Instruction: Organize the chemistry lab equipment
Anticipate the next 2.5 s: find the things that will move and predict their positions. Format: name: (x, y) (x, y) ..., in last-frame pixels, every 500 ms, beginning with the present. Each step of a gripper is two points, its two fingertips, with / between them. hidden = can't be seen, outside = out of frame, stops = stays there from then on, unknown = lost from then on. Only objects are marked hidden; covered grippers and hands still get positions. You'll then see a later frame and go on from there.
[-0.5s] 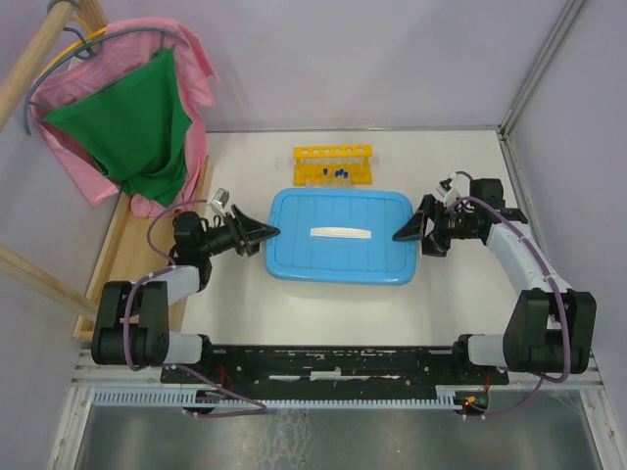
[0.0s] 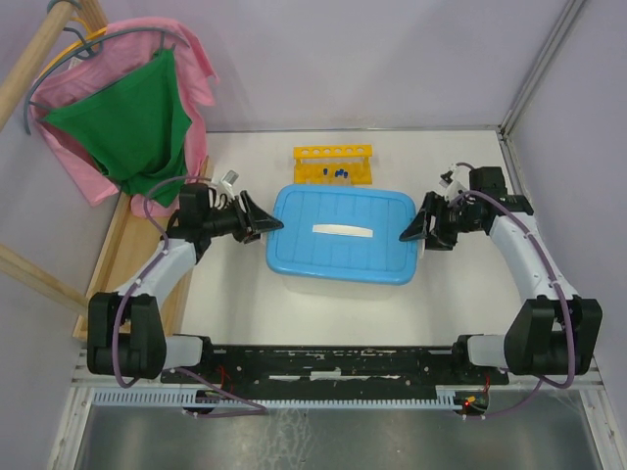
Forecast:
robot's left gripper: (277, 231)/(283, 226) (280, 227)/(291, 224) (279, 226)/(292, 224) (247, 188)/(262, 186) (212, 146)/(227, 140) (230, 177)/(244, 171)
robot's right gripper: (400, 237)/(413, 245) (404, 242)/(420, 245) (405, 242)/(420, 243) (419, 191)/(454, 190) (418, 145)/(456, 139) (426, 162)/(461, 158)

